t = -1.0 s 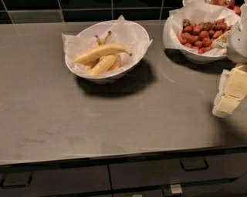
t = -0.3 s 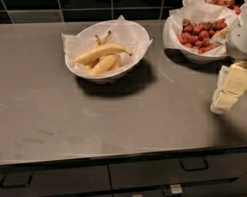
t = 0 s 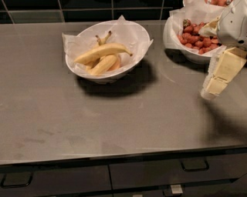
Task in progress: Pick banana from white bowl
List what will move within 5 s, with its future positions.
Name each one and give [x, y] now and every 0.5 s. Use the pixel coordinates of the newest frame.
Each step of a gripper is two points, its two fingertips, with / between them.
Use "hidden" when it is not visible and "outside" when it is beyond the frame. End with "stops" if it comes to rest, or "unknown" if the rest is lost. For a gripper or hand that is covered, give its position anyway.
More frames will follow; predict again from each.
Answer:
robot gripper: [207, 96]/[200, 32] [191, 75]/[181, 18] [179, 64]/[168, 11] [167, 62]/[157, 13] [150, 56]/[137, 12] [138, 53]/[126, 10] [132, 53]/[122, 11] [121, 53]/[112, 17] [110, 52]/[102, 22] [105, 54]/[99, 26] [100, 60]/[93, 30]

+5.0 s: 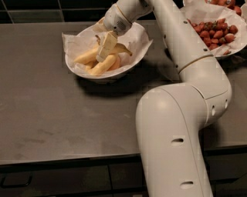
robot gripper: [100, 60]/[93, 30] [96, 61]/[91, 33] [95, 58]/[91, 34] [95, 52]/[92, 26] [95, 49]/[93, 30] [95, 54]/[94, 36] [97, 60]/[95, 40] [96, 58]/[94, 44] [95, 58]/[95, 45] [96, 57]/[95, 44] [98, 51]/[96, 39]

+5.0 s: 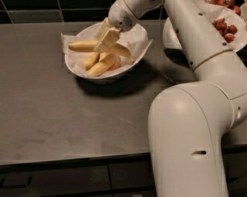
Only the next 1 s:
yellow banana: [102, 48] [107, 40] [115, 36]
robot gripper: [98, 51]/[96, 39] [104, 44]/[101, 30] [111, 40]/[108, 25]

